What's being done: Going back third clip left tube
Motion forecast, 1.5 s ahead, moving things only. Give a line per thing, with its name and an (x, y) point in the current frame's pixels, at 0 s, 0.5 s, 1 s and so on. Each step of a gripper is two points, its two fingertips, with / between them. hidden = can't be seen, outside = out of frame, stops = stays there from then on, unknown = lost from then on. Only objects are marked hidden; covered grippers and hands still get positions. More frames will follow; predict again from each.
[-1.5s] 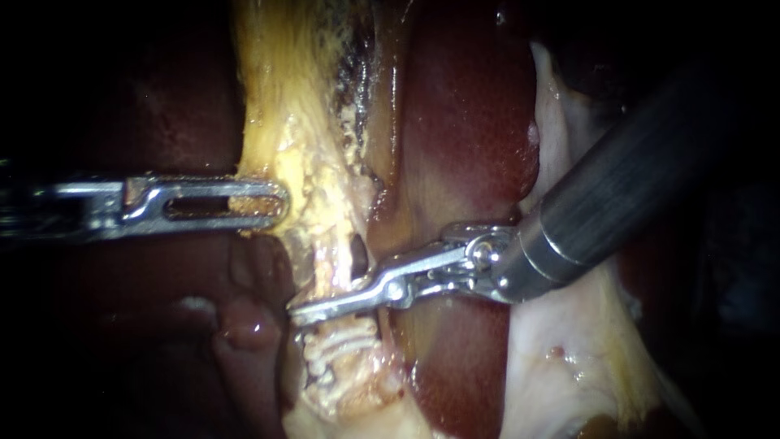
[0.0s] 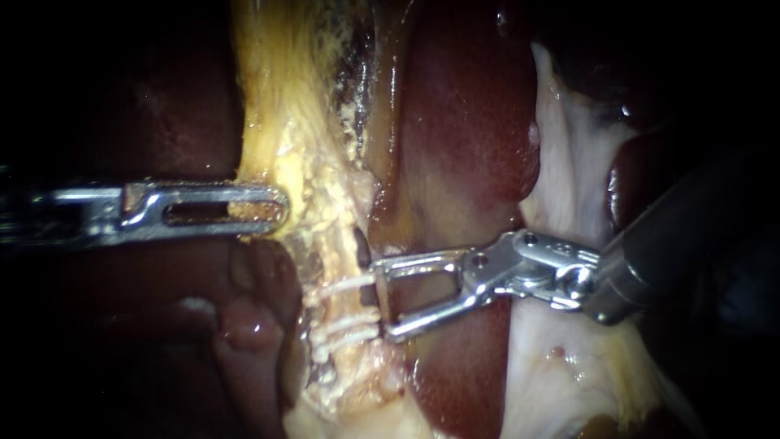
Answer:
yellow gallbladder neck with tubes: (317, 195) (317, 195) (327, 195) (342, 195)
white surgical clip: (345, 285) (345, 284) (352, 283) (363, 281)
left gripper: (286, 207)/(282, 215) (288, 208)/(283, 216) (307, 207)/(302, 214) (336, 204)/(331, 212)
right gripper: (372, 266)/(386, 333) (438, 234)/(453, 306) (461, 218)/(478, 293) (455, 216)/(471, 292)

